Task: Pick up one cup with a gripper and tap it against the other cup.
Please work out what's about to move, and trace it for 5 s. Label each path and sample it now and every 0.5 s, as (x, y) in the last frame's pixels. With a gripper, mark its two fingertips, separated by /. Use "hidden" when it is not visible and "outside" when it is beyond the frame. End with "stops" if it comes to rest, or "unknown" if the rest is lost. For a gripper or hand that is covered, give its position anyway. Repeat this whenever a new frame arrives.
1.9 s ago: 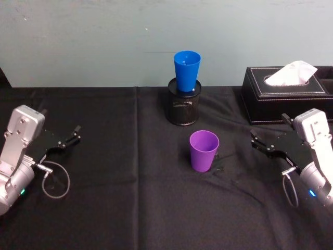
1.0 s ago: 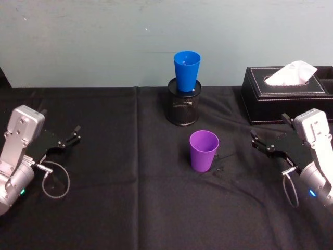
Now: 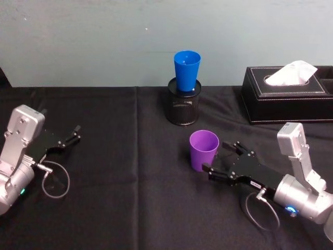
purple plastic cup: (203, 150) (203, 150) (204, 149) (204, 145) (208, 129) (210, 122) stops
robot's right gripper: (204, 165)/(224, 144) (195, 155)/(215, 137) (189, 150)/(210, 134) (187, 147)/(204, 134) (195, 120)/(215, 108) (194, 115)/(216, 104) stops

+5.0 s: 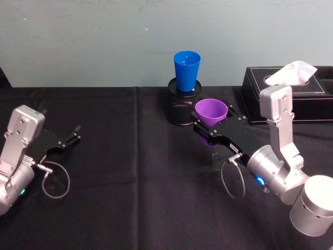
purple plastic cup: (210, 121) (210, 121) (210, 121) (210, 121) (210, 121) (210, 121) (210, 121) (210, 121) (210, 121) (210, 116) (203, 100)
robot's right gripper: (194, 115)/(216, 104) (194, 115)/(216, 104) (194, 115)/(216, 104) (194, 115)/(216, 104) (194, 115)/(216, 104) (194, 115)/(216, 104) (194, 115)/(216, 104) (194, 115)/(216, 104) (194, 115)/(216, 104) (194, 114)/(216, 103) (187, 92)/(208, 83)

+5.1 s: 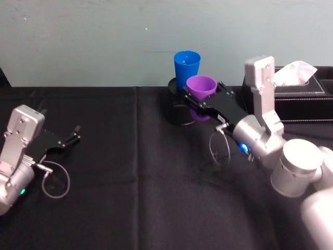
purple plastic cup: (201, 96) (196, 87) (195, 85) stops
robot's right gripper: (185, 90)/(206, 81) (180, 80)/(201, 73) (180, 77)/(200, 71) stops

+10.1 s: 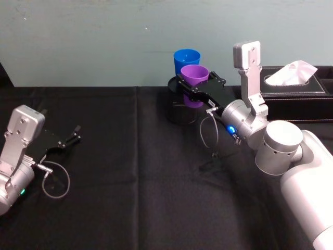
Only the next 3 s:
purple plastic cup: (195, 85) (198, 97) (201, 124) (203, 148) (202, 152) stops
robot's right gripper: (179, 77)/(200, 71) (183, 91)/(203, 83) (192, 121)/(214, 110) (187, 144)/(207, 134) (182, 145)/(209, 132) (220, 116)/(251, 106) (239, 122)/(272, 115)

